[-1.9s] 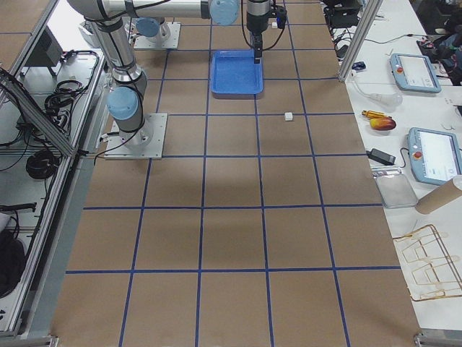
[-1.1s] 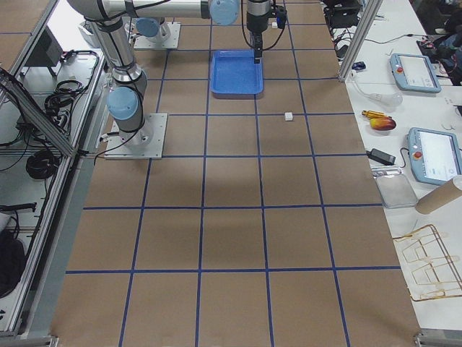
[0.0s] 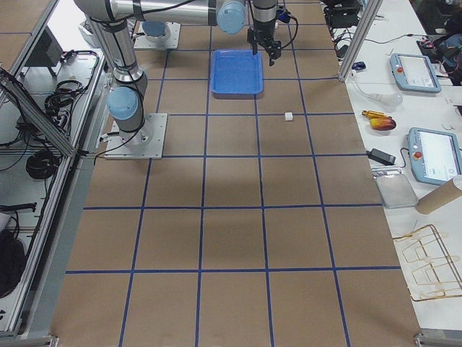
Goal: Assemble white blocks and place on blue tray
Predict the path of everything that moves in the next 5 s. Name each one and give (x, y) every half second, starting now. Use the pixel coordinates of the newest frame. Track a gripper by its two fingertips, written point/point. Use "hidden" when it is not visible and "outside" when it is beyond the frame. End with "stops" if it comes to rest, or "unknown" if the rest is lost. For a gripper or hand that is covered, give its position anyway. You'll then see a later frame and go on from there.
white block: (274, 25) hidden hidden (274, 25) (274, 25) (274, 25) (274, 26) (272, 28) (266, 35) (256, 45) (250, 55)
robot's left gripper: outside/(272, 6) (279, 13)/(278, 21) (277, 19)/(276, 27) (275, 22)/(274, 30) (274, 24)/(274, 30) (274, 26)/(274, 29) (275, 24)/(275, 27) (273, 27)/(273, 30) (263, 37)/(263, 40) (254, 46)/(253, 50) (249, 55)/(249, 58)
robot's right gripper: (256, 55)/(271, 65) (252, 68)/(271, 74) (261, 84)/(281, 86) (279, 102)/(299, 103) (290, 113)/(309, 112) (287, 117)/(302, 116) (283, 118)/(299, 118) (281, 118)/(297, 118) (283, 117)/(293, 117) (285, 117)/(292, 117) (284, 105)/(291, 104)

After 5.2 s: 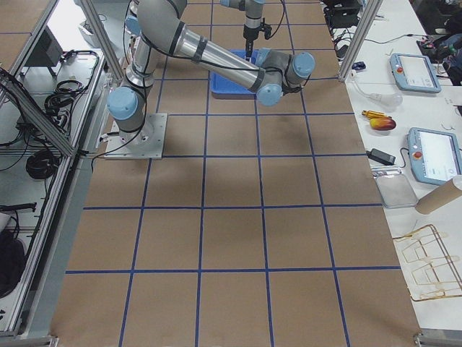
robot's left gripper: (247, 58)/(247, 62) (242, 65)/(242, 68) (239, 68)/(239, 71) (236, 69)/(237, 73) (235, 67)/(236, 74) (240, 62)/(241, 68) (239, 67)/(239, 67) (235, 69)/(235, 69) stops
robot's right gripper: (277, 95)/(284, 95) (252, 83)/(260, 83) (236, 83)/(243, 83) (232, 79)/(239, 79) stops

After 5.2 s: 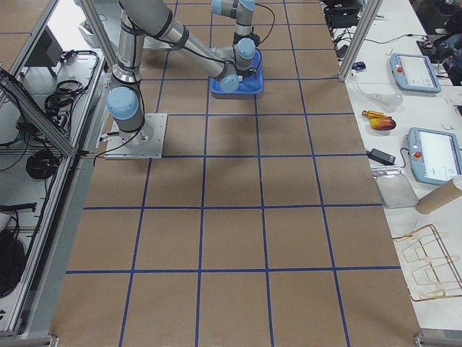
robot's left gripper: (235, 70)/(235, 70) (236, 70)/(236, 70) (236, 70)/(236, 70) (236, 70)/(236, 70) (236, 71)/(236, 71) (236, 72)/(236, 72) (237, 72)/(237, 72) (246, 63)/(246, 63) (253, 38)/(253, 38) (251, 2)/(251, 2) outside
robot's right gripper: (236, 79)/(242, 79) (235, 80)/(242, 80) (230, 78)/(246, 78) (236, 72)/(252, 72) (244, 58)/(262, 60) (250, 46)/(269, 52) (251, 44)/(270, 52) (256, 41)/(266, 55) (259, 43)/(265, 57) stops

